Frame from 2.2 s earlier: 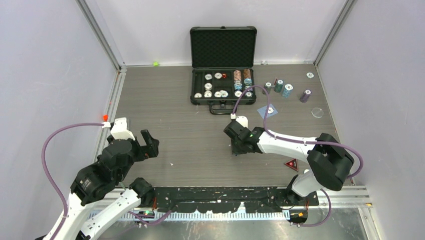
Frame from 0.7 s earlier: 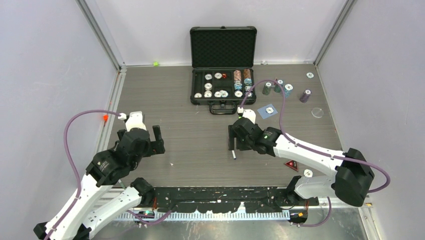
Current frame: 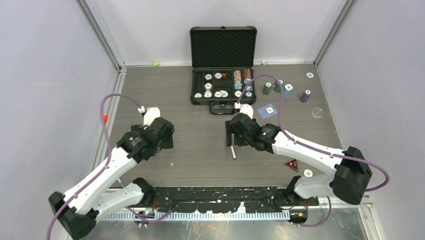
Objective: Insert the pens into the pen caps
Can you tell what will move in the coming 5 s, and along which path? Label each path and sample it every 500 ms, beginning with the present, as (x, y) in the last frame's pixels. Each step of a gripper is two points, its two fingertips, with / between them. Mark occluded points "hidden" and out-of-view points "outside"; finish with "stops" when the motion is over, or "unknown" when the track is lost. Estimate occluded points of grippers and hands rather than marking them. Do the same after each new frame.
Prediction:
green and white pen: hidden hidden hidden hidden hidden hidden (128, 160) (136, 155) (151, 150) (169, 147) (181, 150)
robot's left gripper: (143, 143)/(165, 140) (136, 151)/(154, 141) (119, 165)/(131, 148) (116, 178)/(119, 160) (114, 182)/(112, 165) (114, 179)/(113, 169) (113, 165)/(113, 164) (122, 155)/(122, 155) (138, 142)/(138, 141) (161, 137)/(161, 137) (174, 140)/(174, 140)
robot's right gripper: (228, 140)/(244, 138) (228, 140)/(245, 138) (228, 141)/(244, 139) (225, 145)/(241, 143) (225, 146)/(241, 143) (230, 148)/(247, 146) (232, 147)/(248, 145) (233, 147)/(249, 145) (232, 146)/(248, 144) (227, 146)/(243, 144) (218, 145)/(233, 143)

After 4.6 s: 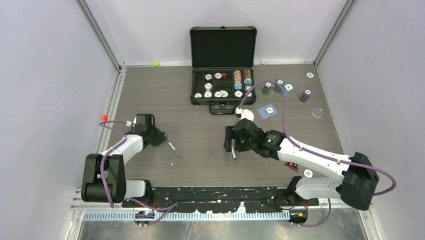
green and white pen: (172, 147) (183, 151) (179, 157) (171, 160) (169, 162) (169, 162) (174, 158) (183, 149) (192, 140) (195, 137) (194, 137)
robot's left gripper: (164, 138)/(165, 138) (175, 140)/(175, 140) (175, 141)/(176, 140) (164, 151)/(172, 146) (165, 160)/(172, 156) (168, 159)/(169, 158) (172, 153)/(172, 153) (182, 141)/(183, 141) (193, 136)/(193, 136) (194, 133)/(195, 133) (191, 135)/(195, 131)
robot's right gripper: (225, 146)/(241, 143) (216, 145)/(231, 143) (207, 145)/(222, 144) (206, 146)/(221, 144) (210, 147)/(225, 145) (211, 147)/(226, 145) (212, 146)/(227, 144) (205, 141)/(218, 140) (198, 142)/(207, 141) (195, 144)/(201, 143) (194, 144)/(194, 144)

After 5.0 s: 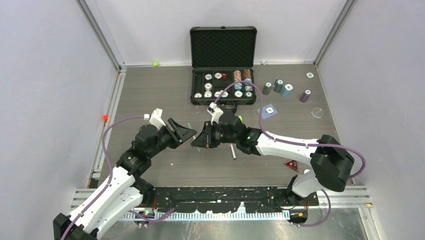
green and white pen: (194, 137) (195, 140) (196, 142) (196, 143) (198, 142) (218, 133) (236, 129) (251, 133) (257, 135) (255, 135) (253, 135)
robot's left gripper: (190, 134)/(195, 131) (189, 131)/(193, 129) (195, 129)/(195, 129) (195, 129)/(195, 129) (194, 129)/(195, 129) (190, 132)/(199, 130) (187, 124)/(198, 123) (192, 109)/(200, 110) (193, 107)/(199, 108) (197, 107)/(199, 107) (193, 118)/(194, 118)
robot's right gripper: (194, 144)/(194, 144) (195, 148)/(196, 148) (193, 152)/(198, 148) (192, 147)/(196, 143) (191, 145)/(193, 144) (201, 141)/(202, 140) (235, 132)/(236, 131) (246, 135)/(248, 135) (253, 136)/(255, 136) stops

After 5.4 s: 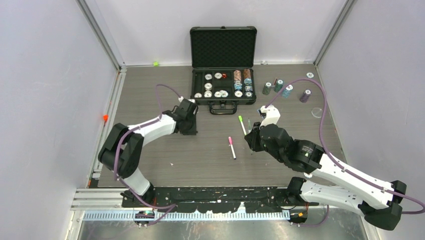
robot's left gripper: (194, 133)/(194, 133) (193, 149)/(198, 149) (191, 148)/(197, 149) (191, 149)/(196, 150) (188, 147)/(199, 150) (192, 141)/(199, 145) (194, 144)/(196, 145) stops

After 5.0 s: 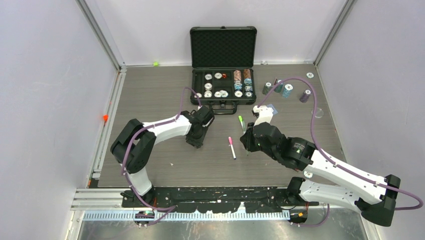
green and white pen: (246, 139) (246, 139) (244, 139) (235, 134) (225, 135) (222, 136) (221, 135) (221, 134) (222, 133) (221, 131) (219, 128)
robot's left gripper: (194, 145)/(197, 146) (196, 145)/(196, 145) (199, 142)/(199, 142) (202, 118)/(202, 119) (201, 109)/(202, 109) (208, 105)/(208, 105) (211, 109)/(211, 109) stops
robot's right gripper: (242, 139)/(244, 138) (242, 139)/(244, 139) (241, 139)/(243, 139) (231, 134)/(233, 133) (220, 135)/(221, 134) (217, 138)/(218, 136) (217, 138)/(218, 136) (217, 137)/(218, 135) (217, 136)/(219, 134) (216, 134)/(218, 133) (214, 129)/(215, 128)

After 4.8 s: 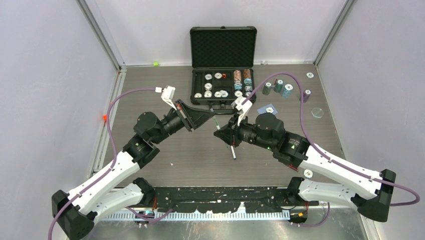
green and white pen: (220, 130) (217, 124) (215, 118) (215, 117) (216, 120) (217, 122) (217, 119) (216, 114) (216, 109) (218, 107) (219, 112)
clear pen cap: (212, 113) (211, 108) (209, 104) (210, 103) (210, 104) (209, 106) (210, 104) (210, 100) (211, 95) (214, 92) (214, 96)
robot's left gripper: (213, 112)/(213, 112) (211, 107)/(211, 107) (208, 103)/(208, 103) (209, 102)/(209, 101) (210, 104)/(210, 104) (210, 106)/(210, 106) (210, 106)/(210, 106) (210, 108)/(213, 109) (203, 105)/(214, 111) (198, 109)/(209, 119) (190, 115)/(200, 128)
robot's right gripper: (215, 132)/(217, 131) (213, 125)/(214, 124) (214, 118)/(215, 117) (213, 118)/(215, 117) (211, 122)/(212, 121) (212, 124)/(214, 122) (214, 122)/(215, 121) (211, 115)/(212, 114) (211, 111)/(213, 110) stops

